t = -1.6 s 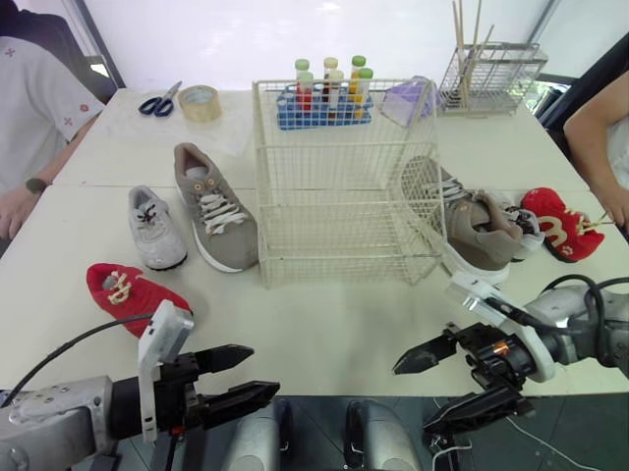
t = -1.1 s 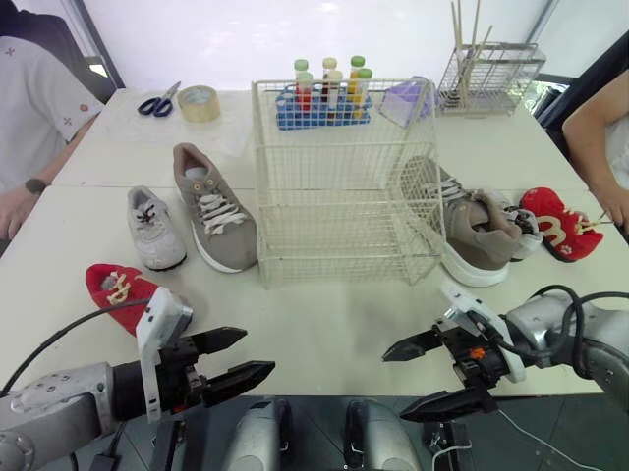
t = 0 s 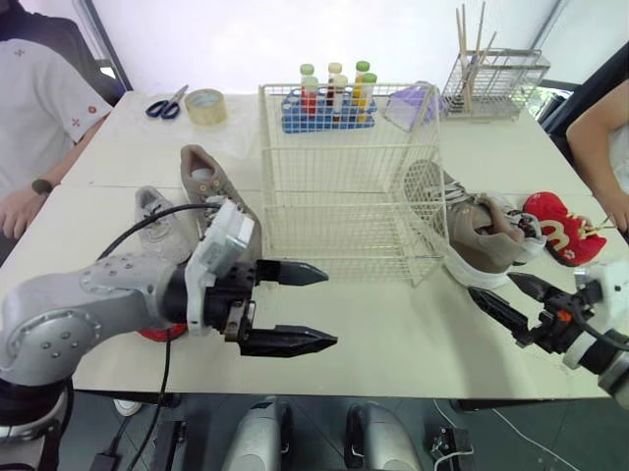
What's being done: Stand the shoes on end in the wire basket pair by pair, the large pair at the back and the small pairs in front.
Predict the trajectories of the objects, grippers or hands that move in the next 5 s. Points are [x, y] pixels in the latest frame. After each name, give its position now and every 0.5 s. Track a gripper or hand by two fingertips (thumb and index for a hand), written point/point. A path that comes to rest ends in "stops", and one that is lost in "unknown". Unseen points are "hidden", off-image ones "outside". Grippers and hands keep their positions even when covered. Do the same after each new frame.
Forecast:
large gray sneaker: [464, 223] [459, 220] [454, 218] [452, 206] [464, 157] hidden [319, 98] [283, 192] [303, 222] [263, 172] [222, 123]
large gray sneaker: [222, 211] [220, 212] [218, 213] [214, 214] [211, 214] [202, 214] [201, 216] [201, 216] [201, 213] [204, 213] [207, 214]
small white sneaker: [512, 228] [510, 227] [507, 226] [506, 225] [504, 224] [494, 215] stops
small white sneaker: [162, 228] [161, 229] [159, 230] [155, 232] [153, 233] [144, 235] [144, 235] [144, 235] hidden hidden [146, 231]
left gripper: [329, 278]/[338, 339] [319, 281]/[329, 338] [311, 283]/[323, 338] [307, 283]/[321, 337] [302, 277]/[316, 328] [274, 232]/[289, 270] [120, 206]/[138, 227] [175, 165]/[156, 200] [218, 208]/[226, 266] [209, 170]/[215, 207] [200, 131]/[205, 149]
right gripper: [507, 274]/[467, 287] [512, 252]/[472, 262] [508, 235]/[474, 242] [497, 215]/[474, 222] [513, 167]/[495, 170] outside [447, 25]/[433, 51] [385, 88]/[392, 122] [396, 119]/[407, 151] [442, 69]/[450, 88] [488, 20]/[494, 25]
hand on the right: [627, 218]/[627, 232] [627, 217]/[627, 232] [627, 217]/[626, 233] [627, 215]/[624, 232] [627, 212]/[624, 226] [626, 199]/[621, 216] [627, 199]/[624, 215] [627, 199]/[623, 216] [627, 201]/[624, 220] stops

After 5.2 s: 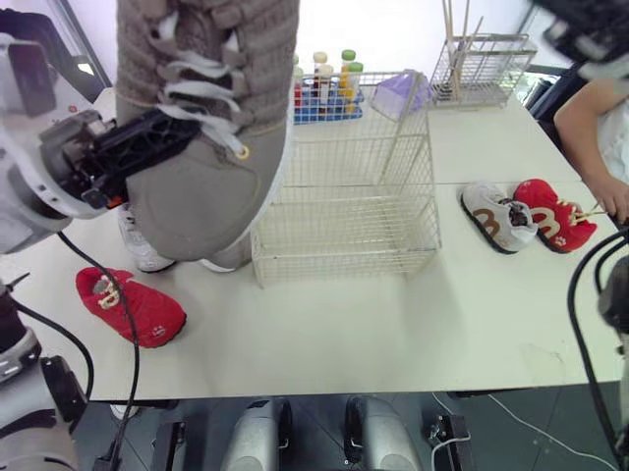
large gray sneaker: [206, 103] [260, 94] [259, 88] [271, 88] [279, 93] [337, 38] [373, 35] [394, 56] [391, 71] [361, 100] [360, 100]
left gripper: [197, 116]/[200, 126] [244, 107]/[252, 118] [246, 98]/[255, 107] [255, 95]/[263, 104] [263, 108]/[272, 118] [218, 113]/[232, 141] [196, 127]/[211, 162] [189, 142]/[205, 178] [198, 142]/[214, 176] [202, 148]/[219, 178] [171, 128]/[203, 147]
right gripper: [506, 0]/[511, 0] [359, 0]/[355, 0] [329, 0]/[324, 0] [329, 0]/[324, 0] [324, 8]/[316, 2] [405, 2]/[396, 0] [428, 7]/[418, 13] [423, 27]/[409, 44] [425, 75]/[401, 104] [434, 54]/[415, 90] [488, 57]/[458, 88]

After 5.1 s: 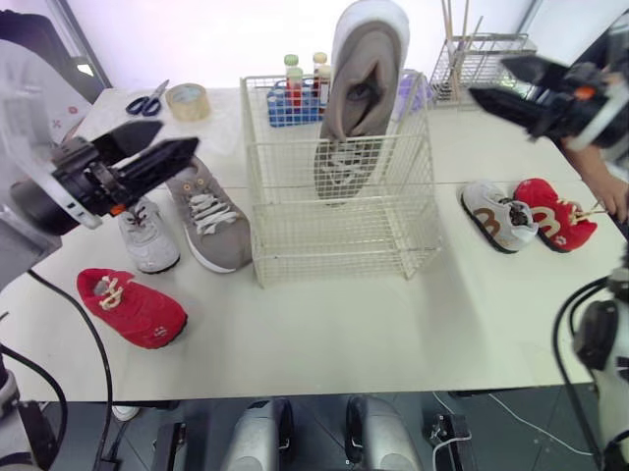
large gray sneaker: [361, 100] [373, 100] [375, 100] [374, 100] [375, 100] [377, 100] [388, 100] [385, 99] [387, 100] [392, 102] [397, 102]
large gray sneaker: [208, 212] [216, 209] [217, 208] [217, 208] [218, 208] [222, 210] [147, 20] [289, 37] [302, 57] [320, 78] [336, 87]
small white sneaker: [498, 217] [507, 220] [509, 221] [509, 221] [510, 221] [511, 222] [518, 225] [515, 224] [517, 224] [520, 226] [522, 227]
small white sneaker: [148, 231] [157, 227] [165, 221] [161, 225] [160, 226] [161, 226] [165, 222] hidden hidden [167, 221] [170, 220]
left gripper: [163, 123]/[199, 139] [171, 168]/[184, 169] [191, 184]/[199, 184] [195, 185]/[202, 183] [207, 194]/[216, 192] [201, 199]/[208, 200] outside [244, 3]/[256, 5] [263, 28]/[278, 39] [271, 58]/[301, 84] [247, 79]/[298, 108]
right gripper: [500, 61]/[468, 90] [474, 88]/[468, 125] [464, 121]/[467, 163] [463, 129]/[465, 172] [463, 129]/[466, 173] [457, 134]/[460, 180] [486, 108]/[486, 149] [456, 140]/[458, 192] [447, 145]/[448, 195] [437, 149]/[437, 197] [426, 143]/[426, 189]

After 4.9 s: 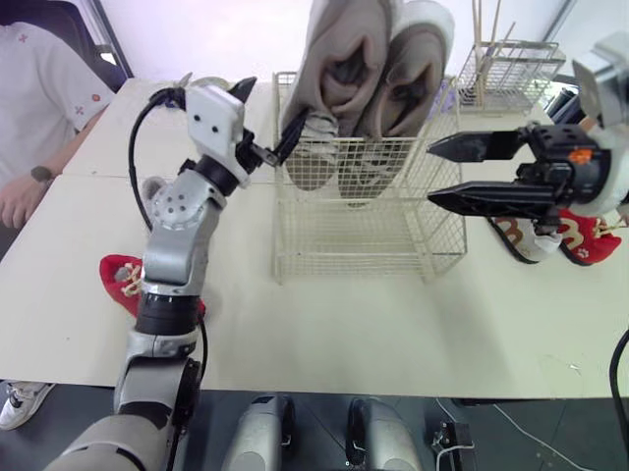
large gray sneaker: [397, 102] [398, 102] [394, 102] [397, 103] [382, 109] [380, 110] [380, 110] [363, 106] stops
large gray sneaker: [337, 86] [332, 88] [329, 89] [333, 90] [319, 96] [314, 97] [312, 97] [291, 97] stops
small white sneaker: [523, 227] [521, 227] [518, 225] [520, 226] [508, 224] [506, 223] [508, 220] hidden [357, 20] [351, 81] [344, 142]
small white sneaker: [170, 220] [170, 220] [168, 221] [171, 220] [167, 228] [166, 230] [166, 230] [150, 236] stops
left gripper: [257, 78]/[307, 111] [211, 84]/[265, 98] [227, 155]/[269, 176] [257, 211]/[288, 242] [334, 268]/[356, 325] [340, 286]/[363, 346] [322, 282]/[346, 340] [271, 230]/[288, 270] [207, 184]/[213, 203] [232, 202]/[239, 219] [256, 219]/[265, 234]
right gripper: [427, 149]/[428, 196] [426, 117]/[419, 161] [479, 86]/[470, 106] [539, 98]/[514, 104] [582, 222]/[534, 225] [553, 233]/[510, 239] [527, 226]/[499, 232] outside [424, 9]/[420, 34] [404, 54]/[409, 85] [384, 98]/[397, 137]
hand on the left: [0, 213]/[0, 226] [0, 213]/[0, 226] [0, 216]/[0, 228] [0, 214]/[1, 226] [0, 226]/[1, 238] [0, 229]/[1, 241] [0, 230]/[0, 242] outside outside outside outside
hand on the right: outside outside outside outside [627, 210]/[627, 226] [627, 211]/[627, 226] [627, 210]/[627, 226] [623, 198]/[619, 216] stops

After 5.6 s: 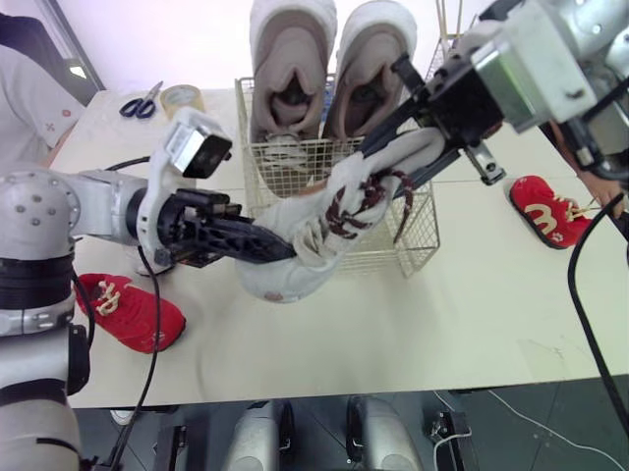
large gray sneaker: [368, 103] [367, 103] [371, 103] [377, 103] [381, 103] [376, 103] [370, 103] [369, 103] [367, 102] [363, 100] [372, 101]
large gray sneaker: [291, 97] [291, 97] [295, 97] [301, 97] [305, 97] [302, 96] [297, 96] [294, 96] [291, 96] [285, 95] [295, 94]
small white sneaker: [336, 216] [315, 144] [313, 116] [323, 117] [336, 120] [384, 105] [403, 119] [390, 154] [385, 171] [381, 173] [386, 172]
left gripper: [285, 240]/[296, 253] [288, 190]/[299, 196] [294, 172]/[305, 176] [303, 176]/[315, 180] [312, 181]/[323, 184] [268, 186]/[274, 205] [240, 194]/[244, 222] [239, 199]/[245, 224] [235, 199]/[243, 220] [166, 185]/[181, 197] [107, 225]/[115, 224]
right gripper: [360, 152]/[383, 198] [413, 111]/[412, 125] [418, 103]/[407, 106] [390, 118]/[379, 123] [378, 133]/[369, 144] [422, 114]/[413, 125] [437, 118]/[428, 130] [420, 138]/[414, 161] [432, 134]/[428, 166] [460, 84]/[468, 136] [370, 202]/[423, 284]

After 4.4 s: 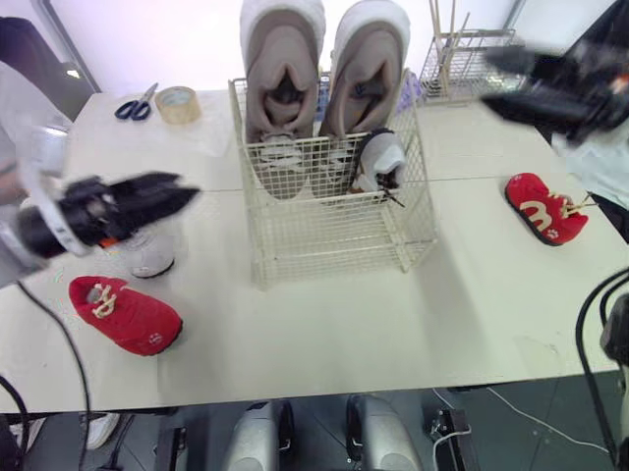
large gray sneaker: [361, 100] [371, 101] [372, 101] [376, 101] [381, 101] [381, 104] [386, 106] [390, 106] stops
large gray sneaker: [282, 95] [295, 94] [295, 94] [298, 94] [301, 94] [304, 96] [311, 98] [314, 98] stops
small white sneaker: [379, 173] [386, 172] [387, 172] [389, 172] [392, 173] [392, 174] [395, 175] [399, 176] stops
small white sneaker: [143, 235] [145, 233] [145, 232] [121, 183] [96, 133] [191, 75] [291, 93] [335, 118] [333, 128] [326, 153] [335, 174]
left gripper: [182, 176]/[200, 190] [101, 224]/[109, 223] [129, 230]/[137, 229] [104, 177]/[112, 178] [80, 124]/[88, 128] [153, 38]/[172, 39] [246, 68]/[267, 76] [296, 113]/[309, 133] [299, 127]/[310, 146] [286, 151]/[317, 172] [268, 183]/[306, 202]
right gripper: [484, 55]/[480, 99] [368, 199]/[424, 284] [381, 213]/[423, 287] [382, 196]/[412, 267] [383, 178]/[402, 247] [402, 139]/[408, 195] [422, 132]/[424, 178] [430, 161]/[433, 206] [432, 175]/[434, 220] [431, 175]/[431, 221] [418, 177]/[421, 223]

